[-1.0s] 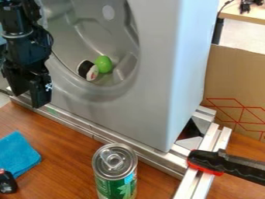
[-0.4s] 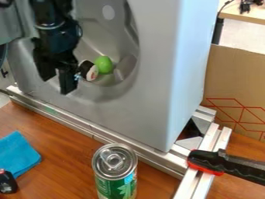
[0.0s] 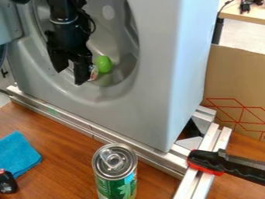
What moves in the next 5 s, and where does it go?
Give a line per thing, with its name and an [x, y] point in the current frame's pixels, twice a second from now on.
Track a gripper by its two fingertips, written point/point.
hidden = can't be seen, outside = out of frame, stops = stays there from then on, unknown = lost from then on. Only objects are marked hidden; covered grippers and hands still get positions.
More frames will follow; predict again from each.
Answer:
black and white toy sushi roll: [88, 70] [89, 69] [91, 68] [91, 68] [54, 83] [17, 103] [25, 129] [33, 155] [39, 167] [38, 173] [38, 174]
black robot gripper: [60, 70]/[81, 83] [73, 67]/[92, 77] [78, 70]/[96, 77] [81, 75]/[95, 80] [44, 91]/[58, 97] [7, 111]/[22, 118] [13, 136]/[27, 143] [19, 161]/[31, 167] [24, 171]/[36, 180] [21, 168]/[36, 183] [21, 155]/[38, 170]

